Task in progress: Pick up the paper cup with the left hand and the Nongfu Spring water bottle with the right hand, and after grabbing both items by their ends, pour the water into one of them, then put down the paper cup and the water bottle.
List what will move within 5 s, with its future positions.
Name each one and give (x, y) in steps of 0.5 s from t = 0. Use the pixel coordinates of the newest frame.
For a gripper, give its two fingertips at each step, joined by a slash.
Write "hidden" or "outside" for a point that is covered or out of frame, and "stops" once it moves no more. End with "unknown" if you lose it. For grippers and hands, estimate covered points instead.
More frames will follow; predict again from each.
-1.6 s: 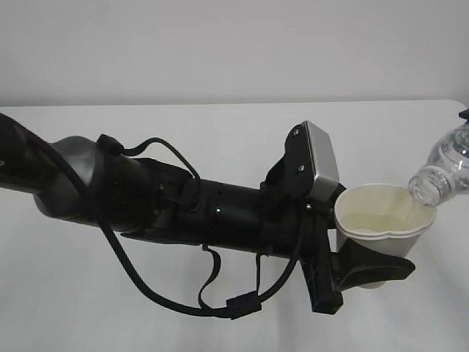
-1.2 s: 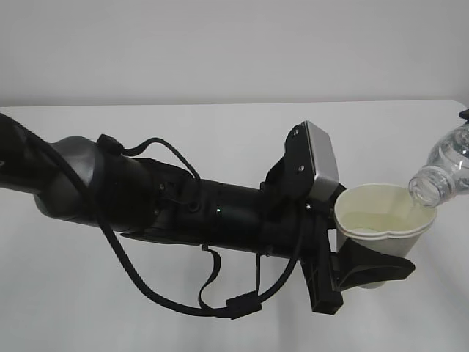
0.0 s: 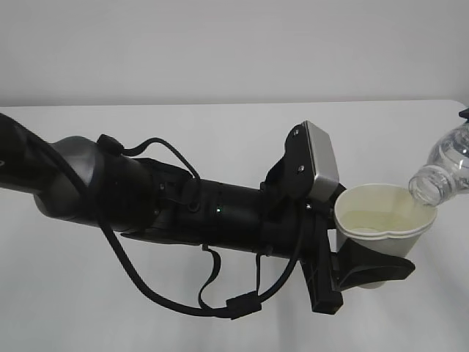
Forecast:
white paper cup: (383, 232) (383, 232) (383, 232) (383, 230) (382, 229) (381, 228) (381, 228) (381, 227) (380, 224) (379, 223) (367, 214)
clear water bottle with green label: (459, 158) (459, 158) (460, 154) (462, 141) (465, 122) (466, 114) (467, 119) (467, 121) (467, 119) (445, 111) (437, 95)
robot's left gripper: (402, 231)/(417, 269) (402, 231)/(417, 269) (402, 231)/(417, 269) (402, 231)/(417, 268) (400, 226)/(417, 262) (399, 226)/(416, 262) (399, 225)/(416, 261) (399, 224)/(416, 260) (398, 221)/(416, 256) (398, 221)/(416, 256) (386, 211)/(403, 244)
robot's right gripper: (468, 149)/(460, 113) (468, 149)/(460, 113) (467, 150)/(462, 113) (461, 151)/(466, 112) (454, 149)/outside (445, 148)/outside (440, 139)/outside (437, 132)/(468, 115) (438, 124)/outside (404, 132)/(433, 119) (399, 108)/(429, 96)

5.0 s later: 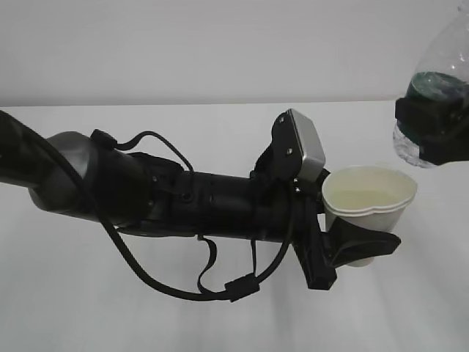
white paper cup: (366, 213) (362, 210) (357, 207) (355, 206) (355, 205) (355, 205) (354, 205) (353, 206) stops
clear water bottle with green label: (436, 94) (440, 101) (445, 108) (439, 133) (432, 143) (419, 146) (411, 143) (405, 143) (395, 151) (390, 160) (388, 161)
robot's left gripper: (385, 210)/(402, 243) (380, 206)/(396, 238) (376, 205)/(393, 236) (373, 203)/(390, 234) (373, 203)/(390, 234) (373, 203)/(390, 234) (373, 203)/(389, 234) (371, 204)/(387, 234) (369, 205)/(385, 235) stops
robot's right gripper: (398, 104)/(428, 92) (413, 92)/(445, 83) (418, 107)/(450, 101) (408, 137)/(439, 132) (396, 155)/(425, 150) (381, 160)/(408, 156) (377, 151)/(403, 147) (373, 156)/(398, 152) (365, 164)/(389, 160) (363, 171)/(387, 167) (357, 171)/(393, 166)

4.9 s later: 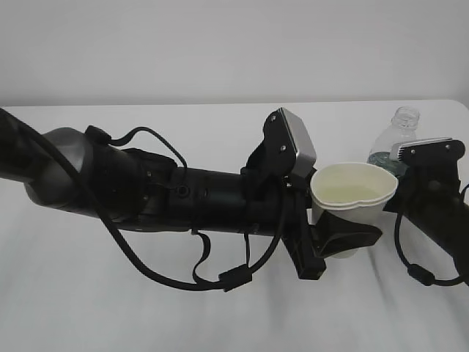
white paper cup: (350, 208) (350, 208) (350, 208) (350, 205) (346, 189) (328, 176) (309, 166) (302, 172) (299, 177) (271, 175) (230, 172)
robot's left gripper: (367, 205)/(384, 235) (367, 205)/(384, 235) (367, 205)/(384, 235) (367, 202)/(384, 231) (362, 186)/(382, 211) (354, 178)/(375, 200) (317, 157)/(335, 175) (317, 171)/(331, 190) (316, 176)/(330, 194) (295, 163)/(309, 179) (237, 164)/(250, 177)
robot's right gripper: (358, 172)/(392, 166) (361, 173)/(398, 167) (372, 176)/(412, 170) (392, 178)/(436, 171) (413, 192)/(460, 183) stops

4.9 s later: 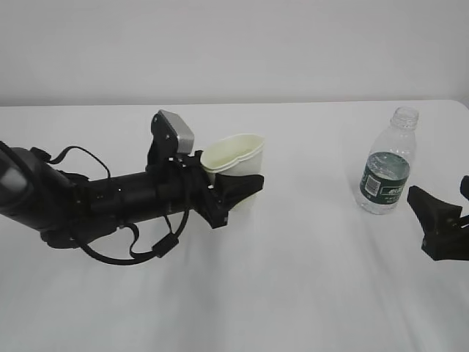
white paper cup: (236, 172) (197, 176) (180, 168) (162, 159) (138, 159) (113, 156) (111, 156) (114, 160) (116, 165) stops
robot's left gripper: (247, 166)/(260, 179) (212, 172)/(225, 183) (195, 163)/(209, 173) (179, 152)/(196, 159) (142, 158)/(161, 163) (113, 155)/(134, 156) (112, 157)/(133, 158) (120, 161)/(140, 162) (122, 163)/(141, 164) stops

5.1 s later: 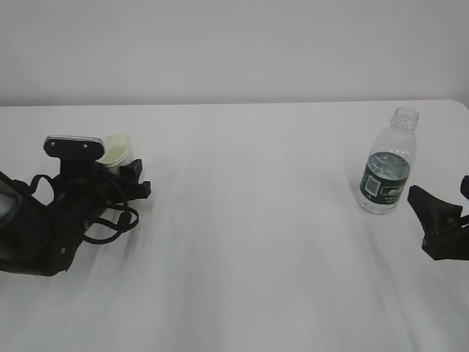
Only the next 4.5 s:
robot's left gripper: (119, 163)/(143, 165) (110, 161)/(145, 162) (108, 174)/(144, 175) (99, 185)/(135, 185) (87, 191)/(125, 193) (73, 180)/(112, 181) (57, 135)/(97, 133) (22, 75)/(65, 70) outside/(26, 26) outside
robot's right gripper: (412, 193)/(458, 183) (412, 193)/(458, 183) (412, 193)/(458, 183) (412, 193)/(458, 183) (418, 214)/(464, 204) (422, 218)/(468, 208) (434, 136)/outside (449, 74)/outside outside outside

